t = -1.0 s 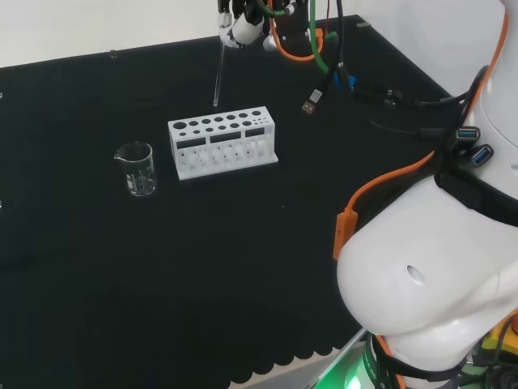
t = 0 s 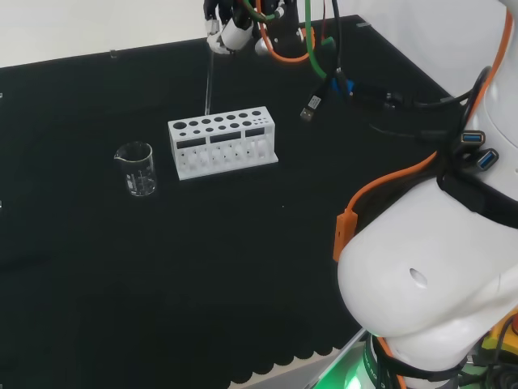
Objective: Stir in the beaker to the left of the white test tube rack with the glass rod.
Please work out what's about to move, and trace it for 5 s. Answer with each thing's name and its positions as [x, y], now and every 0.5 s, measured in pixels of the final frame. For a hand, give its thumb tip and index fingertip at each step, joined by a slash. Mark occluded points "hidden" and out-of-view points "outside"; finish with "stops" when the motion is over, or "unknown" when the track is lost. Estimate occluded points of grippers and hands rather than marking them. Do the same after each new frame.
glass rod: [210, 68] [187, 74] [159, 83] [145, 87] [128, 94] [123, 99] [128, 97] [137, 109] [138, 114] [133, 116] [129, 117]
robot hand: [219, 46]/[212, 41] [194, 52]/[188, 46] [166, 62]/[159, 55] [151, 64]/[143, 57] [134, 71]/[125, 65] [129, 78]/[120, 71] [133, 77]/[125, 70] [142, 89]/[134, 83] [144, 96]/[136, 90] [139, 98]/[131, 92] [135, 100]/[126, 94]

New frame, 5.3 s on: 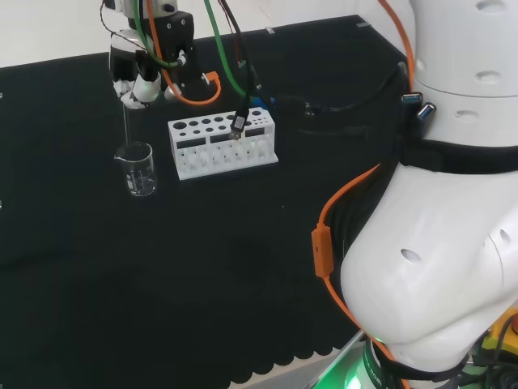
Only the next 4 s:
glass rod: [126, 118] [143, 113] [156, 114] [144, 121] [126, 128] [120, 127] [138, 118] [148, 114] [146, 116]
robot hand: [132, 101]/[123, 95] [152, 95]/[143, 89] [168, 97]/[160, 90] [152, 104]/[143, 97] [133, 111]/[124, 105] [125, 111]/[117, 105] [144, 101]/[136, 94] [156, 96]/[148, 90] [153, 97]/[144, 91]

